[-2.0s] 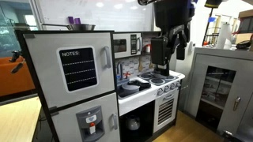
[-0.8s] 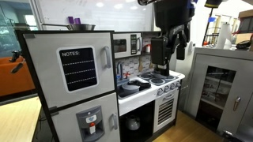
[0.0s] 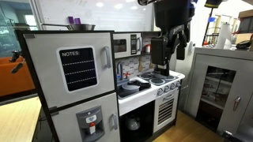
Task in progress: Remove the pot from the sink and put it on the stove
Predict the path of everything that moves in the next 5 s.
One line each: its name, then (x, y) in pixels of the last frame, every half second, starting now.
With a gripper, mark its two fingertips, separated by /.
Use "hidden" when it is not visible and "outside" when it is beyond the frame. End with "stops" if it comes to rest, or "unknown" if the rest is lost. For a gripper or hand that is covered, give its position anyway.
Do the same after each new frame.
gripper: (180, 60)/(166, 75) (180, 60)/(166, 75) (180, 60)/(166, 75) (180, 60)/(166, 75) (180, 60)/(166, 75) (180, 60)/(166, 75) (180, 60)/(165, 75) (170, 62)/(158, 77) (161, 68)/(151, 83) (161, 62)/(154, 73) (158, 61)/(151, 71)

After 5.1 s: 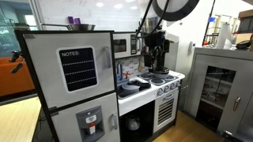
gripper: (158, 61)/(151, 71) (158, 61)/(151, 71) (158, 61)/(152, 71) (154, 65)/(153, 73) (149, 67)/(149, 74) (149, 70)/(149, 78) (150, 75)/(151, 82) (150, 77)/(151, 84) (150, 78)/(151, 85) (149, 81)/(150, 88) (148, 81)/(148, 88)

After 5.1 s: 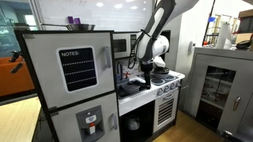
grey pot with black handle: (132, 89) (132, 89) (132, 89) (132, 89) (132, 89) (132, 88) (133, 87) (133, 86) (135, 84) (137, 82) (141, 79)
gripper: (147, 82)/(148, 89) (147, 83)/(149, 89) (148, 85)/(148, 90) (148, 87)/(149, 89) (148, 87)/(149, 89) (148, 84)/(148, 87) (148, 84)/(147, 86) (147, 78)/(147, 80) (148, 76)/(147, 78) (150, 74)/(150, 75) (155, 70)/(154, 72)

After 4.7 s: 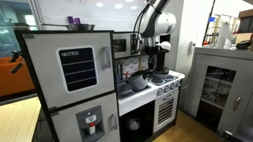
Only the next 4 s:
grey pot with black handle: (138, 82) (142, 78) (145, 77) (148, 76) (151, 76) (152, 75) (151, 76) stops
gripper: (152, 72)/(151, 74) (156, 69)/(155, 71) (160, 70)/(159, 71) (161, 70)/(160, 71) (166, 72)/(164, 73) (167, 76)/(166, 78) (167, 77)/(165, 78) (166, 76)/(163, 78) (168, 73)/(164, 76)

